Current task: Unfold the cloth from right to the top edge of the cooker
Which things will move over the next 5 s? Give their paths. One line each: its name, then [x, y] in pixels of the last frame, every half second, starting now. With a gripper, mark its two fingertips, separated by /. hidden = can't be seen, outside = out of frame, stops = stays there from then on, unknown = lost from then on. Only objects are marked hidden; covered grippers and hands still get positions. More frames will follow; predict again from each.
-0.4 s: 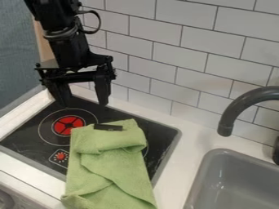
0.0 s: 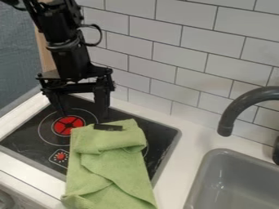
green cloth: [109, 167] [109, 167] [109, 167] [109, 167] [109, 167] [109, 167] [109, 167] [109, 168] [109, 166] [110, 160] [110, 154]
black robot gripper: [65, 116]/[102, 118] [74, 116]/[104, 122] [83, 115]/[105, 125] [90, 119]/[107, 129] [91, 121]/[108, 130] [90, 119]/[106, 129] [91, 123]/[104, 131] [93, 128]/[101, 135] [94, 124]/[100, 129] [94, 104]/[99, 109] [94, 85]/[99, 89]

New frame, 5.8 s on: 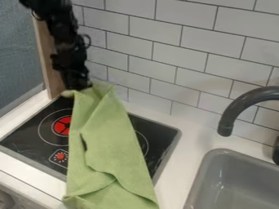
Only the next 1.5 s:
black robot gripper: [74, 91]/[79, 93] [71, 91]/[77, 94] [69, 82]/[81, 88] [67, 73]/[85, 82]

